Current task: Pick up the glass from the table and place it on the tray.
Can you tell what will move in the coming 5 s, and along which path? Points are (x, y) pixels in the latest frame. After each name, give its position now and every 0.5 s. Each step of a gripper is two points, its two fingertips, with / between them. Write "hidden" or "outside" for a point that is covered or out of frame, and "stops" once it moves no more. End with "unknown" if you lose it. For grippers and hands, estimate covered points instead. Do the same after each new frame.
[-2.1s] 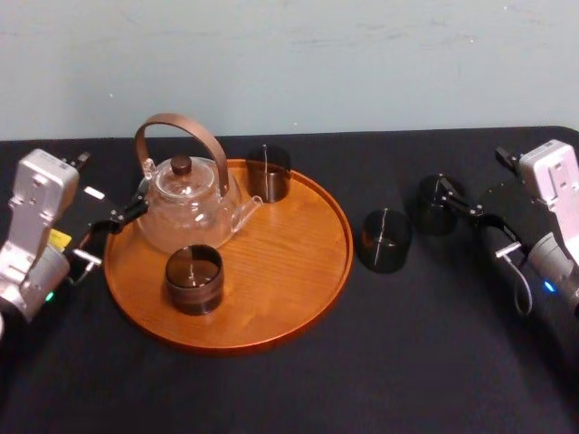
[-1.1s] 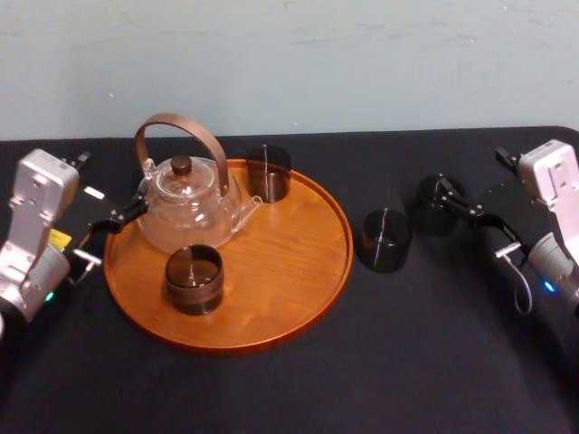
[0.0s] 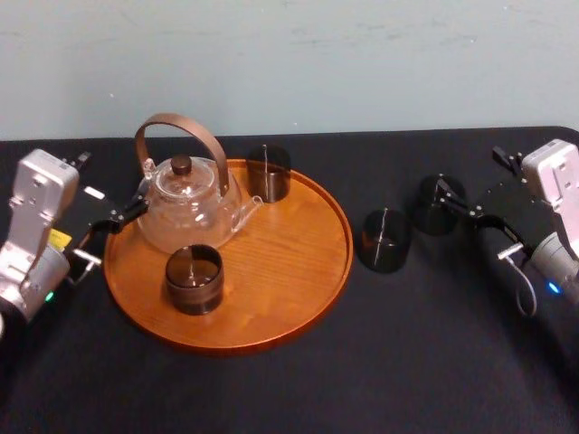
robot's right gripper: (443, 176)/(494, 148) (424, 190)/(475, 157) (387, 232)/(434, 196) (384, 254)/(427, 221) (391, 257)/(435, 226) (390, 245)/(432, 217) (383, 240)/(424, 213) (374, 242)/(413, 216) (367, 241)/(405, 216) (363, 242)/(401, 217) (362, 240)/(401, 215)

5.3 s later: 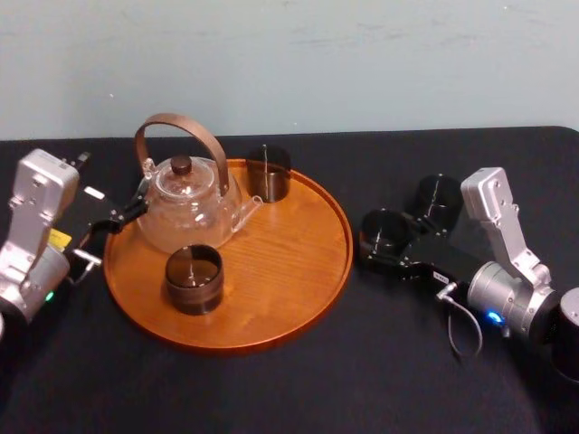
smoky glass cup: (384, 241) (384, 238) (384, 235) (375, 224) (337, 236) (299, 247) (282, 260) (274, 271) (270, 276) stops
robot's right gripper: (363, 240)/(401, 215) (364, 239)/(399, 216) (365, 234)/(400, 210) (354, 227)/(389, 199) (312, 240)/(345, 208) (277, 251)/(309, 218) (259, 266)/(290, 232) (254, 276)/(284, 242) (249, 282)/(279, 248) (248, 284)/(278, 251) (250, 285)/(279, 253)

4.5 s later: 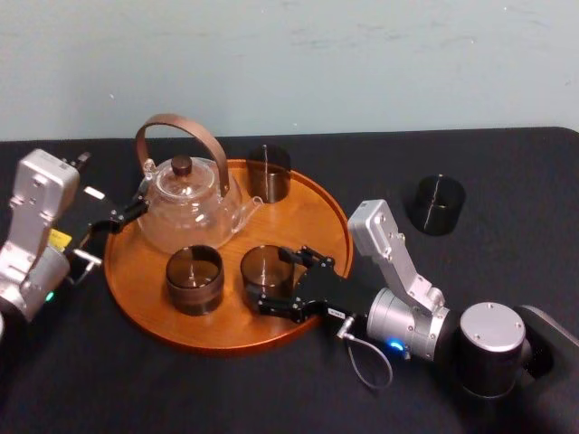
robot's right gripper: (248, 284)/(278, 251) (250, 285)/(279, 253) (256, 285)/(289, 247) (264, 271)/(298, 231) (283, 262)/(319, 222) (343, 260)/(381, 222) (408, 252)/(449, 221) (456, 233)/(501, 211) (463, 219)/(507, 202) (450, 216)/(493, 199) (442, 212)/(484, 195)

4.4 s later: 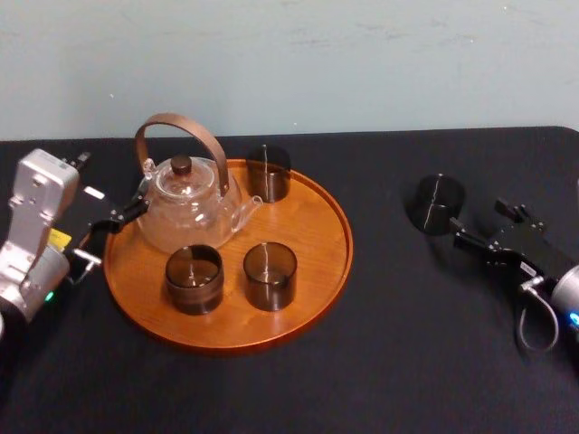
smoky glass cup: (439, 204) (439, 204) (439, 204) (439, 204) (439, 201) (438, 201) (438, 198) (438, 192) (407, 189) (366, 193) (338, 191)
robot's right gripper: (453, 216)/(497, 200) (443, 213)/(486, 196) (435, 208)/(477, 191) (428, 201)/(469, 185) (419, 198)/(459, 182) (417, 196)/(457, 180) (419, 195)/(455, 180) (418, 188)/(453, 172) (388, 185)/(422, 164) (344, 194)/(377, 167) (317, 191)/(348, 163)

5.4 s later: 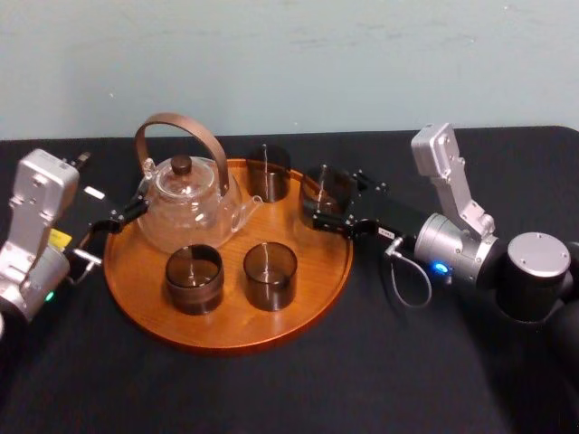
smoky glass cup: (325, 197) (322, 202) (319, 207) (317, 212) stops
robot's right gripper: (304, 199)/(334, 172) (298, 205)/(328, 179) (297, 209)/(326, 183) (297, 210)/(326, 183) (297, 208)/(330, 179) (305, 194)/(339, 163) (336, 180)/(373, 146) (397, 188)/(437, 158) (423, 190)/(465, 164) stops

